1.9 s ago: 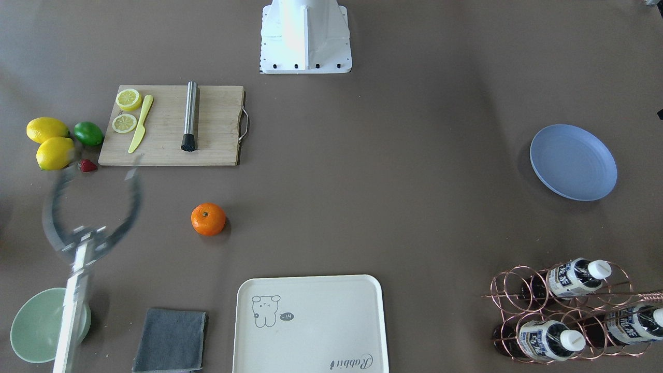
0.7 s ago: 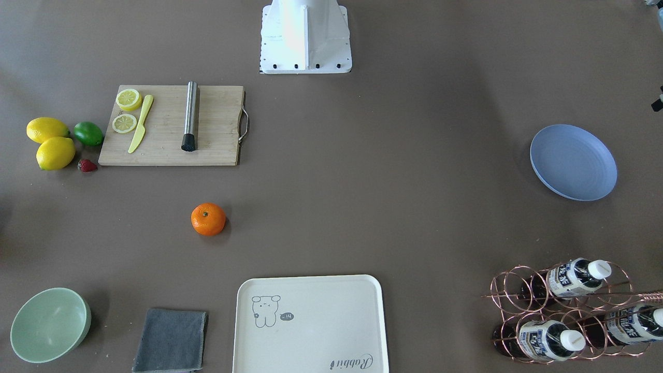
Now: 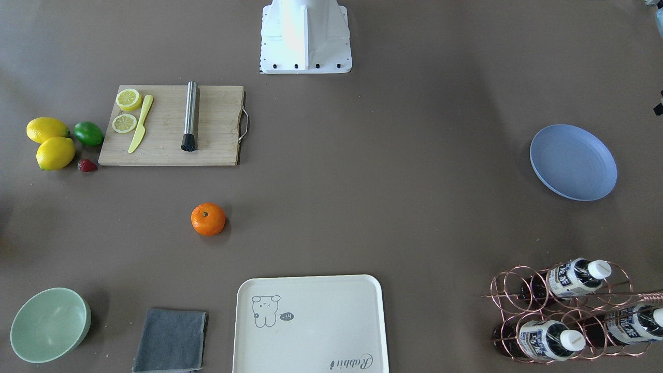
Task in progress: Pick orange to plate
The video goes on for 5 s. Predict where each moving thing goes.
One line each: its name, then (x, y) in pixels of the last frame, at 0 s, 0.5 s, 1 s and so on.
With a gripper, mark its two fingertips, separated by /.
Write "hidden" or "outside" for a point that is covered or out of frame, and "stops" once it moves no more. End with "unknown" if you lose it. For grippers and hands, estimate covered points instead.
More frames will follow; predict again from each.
right gripper: outside outside outside outside outside outside outside (644, 143)/(661, 147) (628, 152)/(651, 157) (612, 162)/(641, 167) (605, 167)/(630, 171)

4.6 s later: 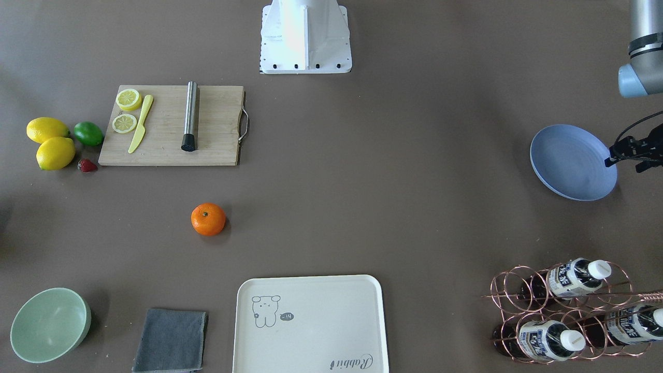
blue plate: (573, 163) (568, 166) (562, 169) (536, 171) (452, 172) (380, 161) (310, 148) (306, 147) stops
orange: (208, 219) (208, 219) (208, 219) (208, 219) (208, 219) (208, 219) (208, 219) (208, 219) (208, 219) (229, 207) (254, 193)
left gripper: outside outside outside outside (6, 165)/(2, 153) (82, 181)/(79, 165) (167, 199)/(165, 178) (193, 208)/(192, 189) (217, 217)/(217, 199) (238, 206)/(238, 188) (265, 193)/(266, 175)
right gripper: (607, 165)/(638, 170) (605, 168)/(626, 172) (602, 171)/(615, 174) (579, 171)/(584, 173) (495, 163)/(501, 165) (422, 149)/(427, 151) (349, 133)/(353, 136) (345, 132)/(349, 135) (342, 131)/(346, 134) (361, 139)/(375, 140) (386, 150)/(412, 149)

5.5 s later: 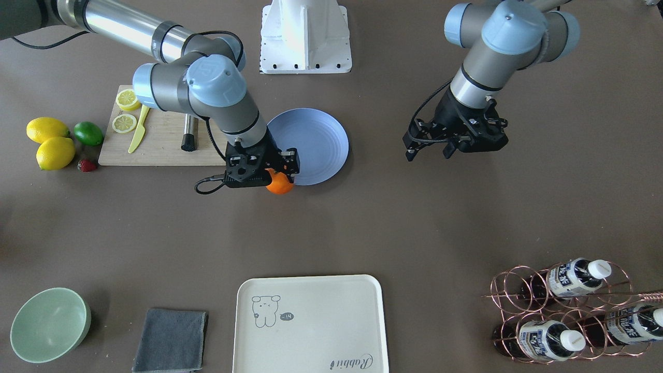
orange: (279, 179) (288, 166) (298, 153) (305, 144) stops
left gripper: (290, 181)/(292, 163) (300, 168)/(302, 149) (311, 154)/(312, 136) (310, 143)/(312, 125) (263, 145)/(269, 127) (180, 162)/(190, 144) outside outside outside outside outside
right gripper: (409, 160)/(446, 156) (427, 163)/(465, 159) (446, 166)/(484, 163) (472, 168)/(510, 166) (529, 167)/(569, 169) (593, 156)/(635, 161) outside outside outside outside outside

